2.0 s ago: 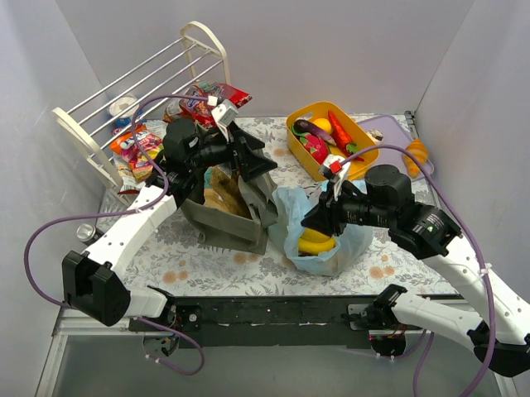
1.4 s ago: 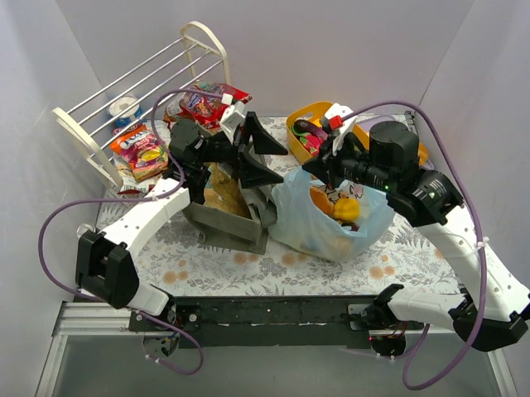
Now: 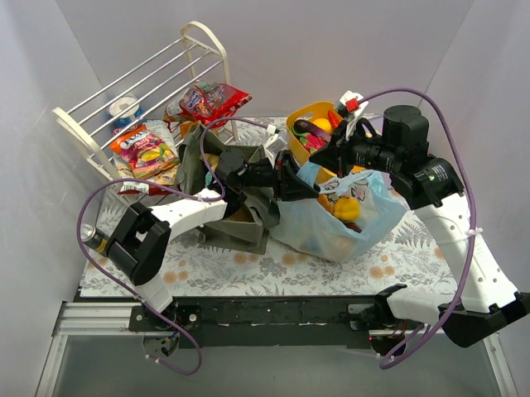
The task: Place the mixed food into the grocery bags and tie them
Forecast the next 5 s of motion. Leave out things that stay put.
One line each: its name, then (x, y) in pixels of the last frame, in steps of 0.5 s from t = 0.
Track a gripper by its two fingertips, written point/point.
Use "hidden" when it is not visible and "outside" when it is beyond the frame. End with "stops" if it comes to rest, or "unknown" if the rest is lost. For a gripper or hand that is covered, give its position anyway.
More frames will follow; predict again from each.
light blue plastic bag: (335, 215) (335, 210) (328, 210) (317, 207) (316, 208) (316, 208) (316, 210) (317, 212) (316, 215) stops
robot's left gripper: (321, 190)/(320, 194) (305, 182)/(305, 182) (287, 182)/(287, 182) (270, 171)/(270, 171) (269, 172)/(269, 173) (269, 172)/(270, 173) (286, 175)/(286, 176) (314, 181)/(314, 182) (316, 184)/(316, 185) (313, 183)/(316, 192) (321, 189)/(326, 201)
robot's right gripper: (310, 156)/(310, 156) (306, 158)/(320, 142) (330, 149)/(344, 130) (339, 168)/(351, 145) (343, 167)/(356, 150) (356, 136)/(356, 136) (364, 134)/(364, 134) (337, 156)/(337, 156) (308, 170)/(308, 170) (303, 168)/(303, 168) (303, 161)/(303, 161)

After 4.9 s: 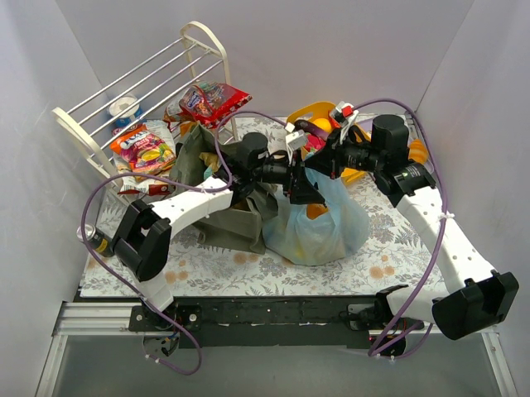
robot's left gripper: (321, 187)/(325, 200) (325, 182)/(328, 188) (324, 185)/(325, 186) (320, 193)/(320, 194) (318, 199)/(318, 200) (316, 200)/(317, 203) (311, 185)/(317, 207) (317, 174)/(325, 196) (314, 173)/(324, 185) (315, 179)/(318, 182) (317, 178)/(318, 179)
robot's right gripper: (303, 161)/(303, 161) (302, 163)/(302, 163) (301, 161)/(309, 153) (320, 140)/(333, 134) (308, 172)/(318, 171) (309, 171)/(309, 171) (315, 168)/(315, 168) (317, 169)/(317, 169) (320, 168)/(320, 168) (325, 163)/(325, 163) (306, 185)/(306, 185)

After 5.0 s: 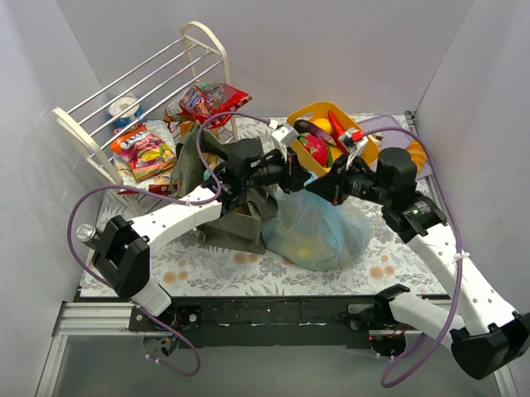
robot's left gripper: (317, 178)/(318, 179) (309, 190)/(310, 191) (300, 184)/(307, 190) (305, 189)/(312, 195) (308, 194)/(309, 195) (298, 185)/(298, 185) (297, 182)/(297, 183) (297, 188)/(297, 188) (303, 192)/(303, 192) (302, 191)/(303, 192) (299, 194)/(299, 195)
robot's right gripper: (306, 186)/(306, 186) (304, 205)/(304, 205) (306, 212)/(306, 212) (305, 213)/(305, 213) (302, 219)/(313, 209) (312, 221)/(328, 201) (308, 216)/(327, 193) (325, 190)/(325, 190) (328, 180)/(328, 180) (327, 183)/(327, 183) (316, 178)/(316, 178)

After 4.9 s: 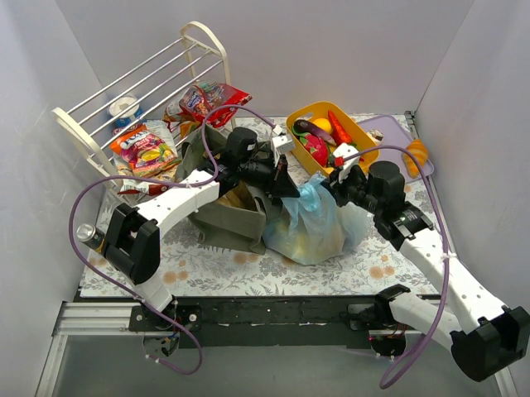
robot's left gripper: (300, 195)/(300, 195) (295, 195)/(296, 196) (295, 195)/(295, 196) (295, 194)/(295, 195) (293, 193)/(294, 194) (294, 188)/(294, 189) (295, 180)/(295, 181) (299, 174)/(299, 175) (304, 173)/(304, 174) (309, 173)/(310, 174) (308, 176)/(309, 176)
robot's right gripper: (321, 181)/(321, 181) (313, 179)/(327, 160) (295, 189)/(298, 170) (297, 201)/(300, 182) (297, 205)/(301, 192) (303, 191)/(303, 191) (305, 180)/(305, 180) (311, 174)/(311, 174) (319, 170)/(319, 169) (325, 169)/(326, 169) (317, 169)/(318, 169)

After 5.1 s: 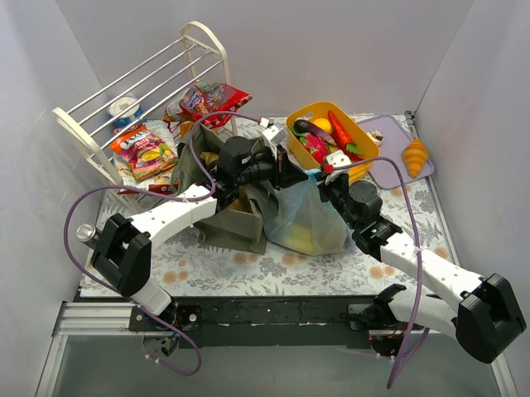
robot's left gripper: (308, 176)/(309, 177) (309, 176)/(310, 177) (306, 177)/(307, 177) (293, 177)/(294, 178) (293, 177)/(293, 178) (293, 178)/(294, 178) (294, 176)/(295, 176) (297, 177)/(298, 178) (298, 176)/(299, 177) (301, 179)/(301, 179) (302, 180)/(302, 181)
robot's right gripper: (317, 169)/(317, 169) (315, 166)/(315, 166) (311, 166)/(315, 165) (318, 179)/(338, 171) (313, 190)/(321, 186) (314, 187)/(324, 184) (309, 182)/(309, 182) (309, 175)/(309, 175) (302, 175)/(302, 175) (291, 181)/(291, 181) (292, 187)/(292, 187)

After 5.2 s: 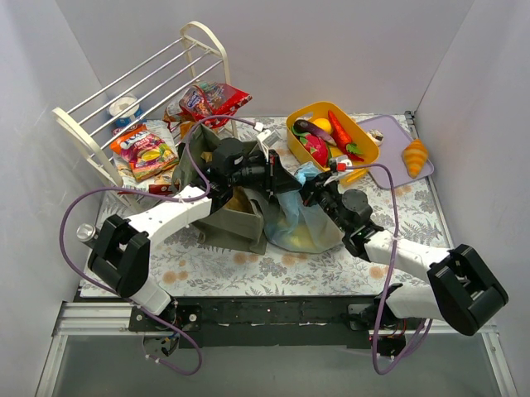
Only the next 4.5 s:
robot's left gripper: (302, 185)/(303, 186) (300, 181)/(300, 181) (293, 172)/(294, 172) (294, 175)/(295, 176) (297, 177)/(298, 178) (301, 184)/(301, 185) (302, 187)/(302, 188) (301, 188)/(307, 199) (290, 160)/(301, 172) (296, 178)/(304, 186)
robot's right gripper: (295, 176)/(295, 176) (300, 166)/(300, 166) (310, 178)/(319, 175) (307, 165)/(318, 169) (298, 170)/(308, 181) (296, 172)/(305, 182) (291, 170)/(295, 174) (293, 179)/(293, 179) (305, 189)/(305, 189) (307, 193)/(307, 193)

